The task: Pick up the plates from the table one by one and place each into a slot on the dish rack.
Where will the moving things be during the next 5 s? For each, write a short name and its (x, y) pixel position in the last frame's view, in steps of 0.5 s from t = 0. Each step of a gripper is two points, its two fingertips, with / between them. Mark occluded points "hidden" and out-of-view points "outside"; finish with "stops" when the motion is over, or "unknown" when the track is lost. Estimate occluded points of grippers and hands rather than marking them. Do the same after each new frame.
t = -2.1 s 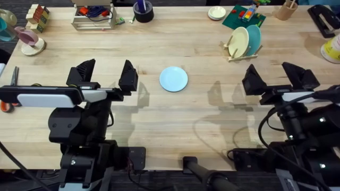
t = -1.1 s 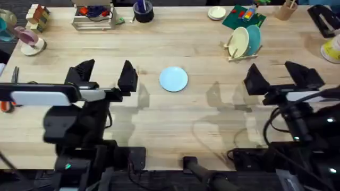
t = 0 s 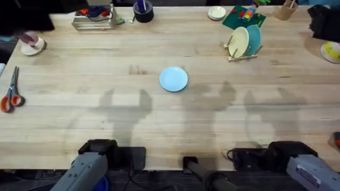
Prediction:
robot's left gripper: outside (45, 7)/(95, 5) (64, 7)/(81, 7) (84, 11)/(84, 11) (122, 19)/(123, 19) (149, 41)/(150, 41) (162, 66)/(162, 66) (165, 69)/(165, 69) (165, 76)/(165, 76) stops
robot's right gripper: (318, 21)/outside (299, 28)/outside stops

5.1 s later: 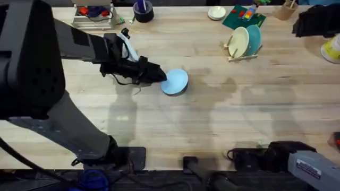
light blue plate: (174, 81) (174, 81) (174, 81) (174, 81) (174, 81) (174, 81) (174, 81) (174, 81) (173, 81) (175, 81) (190, 85)
robot's left gripper: (165, 78)/(165, 78) (165, 78)/(165, 78) (165, 78)/(165, 77) (165, 78)/(165, 77) (165, 78)/(165, 77) (165, 78)/(165, 77) (165, 78)/(165, 77) (165, 78)/(165, 77) (165, 77)/(165, 77) (165, 77)/(165, 77) (157, 84)/(157, 84)
robot's right gripper: (299, 28)/outside (296, 30)/outside (266, 38)/(296, 48) (216, 49)/(236, 62) (195, 64)/(213, 77) (180, 68)/(198, 79) (172, 74)/(190, 84) (169, 73)/(187, 84) (177, 79)/(177, 80) (177, 80)/(177, 80) (192, 84)/(192, 84)

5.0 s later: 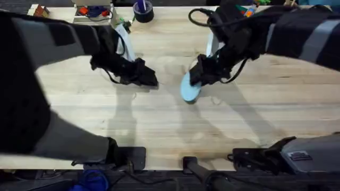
light blue plate: (191, 85) (219, 63) (248, 39) (273, 23) (286, 18) (303, 15) (299, 16) (288, 17) (283, 15) (283, 15) (280, 15)
robot's left gripper: (156, 83)/(156, 83) (139, 70)/(139, 70) (112, 51)/(112, 51) (87, 41)/(93, 41) (69, 42)/(111, 44) (71, 53)/(112, 55) stops
robot's right gripper: (194, 84)/(194, 84) (224, 61)/(224, 61) (250, 35)/(250, 35) (280, 20)/(280, 19) (292, 15)/(292, 15) (312, 15)/(312, 15) (301, 15)/(301, 15) (293, 15)/(293, 15) (288, 14)/(288, 14) stops

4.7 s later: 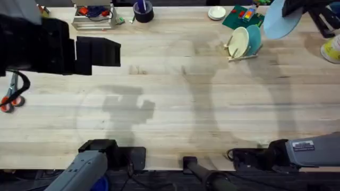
light blue plate: (283, 15) (278, 16) (272, 17) (267, 20) (264, 22) (261, 24) (258, 28) (255, 31) (251, 35) (250, 36) (246, 40)
robot's right gripper: (288, 13)/(288, 13) (280, 17)/(280, 17) (279, 12)/(279, 12) (271, 17)/(271, 17) (272, 15)/(272, 15) (264, 24)/(264, 24) (261, 25)/(261, 25) (258, 29)/(258, 29) (253, 31)/(253, 31) (252, 32)/(252, 32) (250, 33)/(253, 32)

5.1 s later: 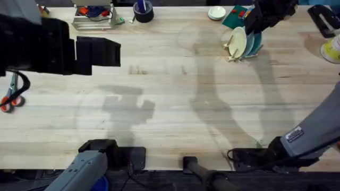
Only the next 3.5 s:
robot's right gripper: (250, 33)/(254, 32) (250, 33)/(253, 32) (261, 16)/(265, 16) (263, 11)/(285, 7) (252, 18)/(283, 11) (263, 5)/outside (290, 9)/outside (310, 55)/outside

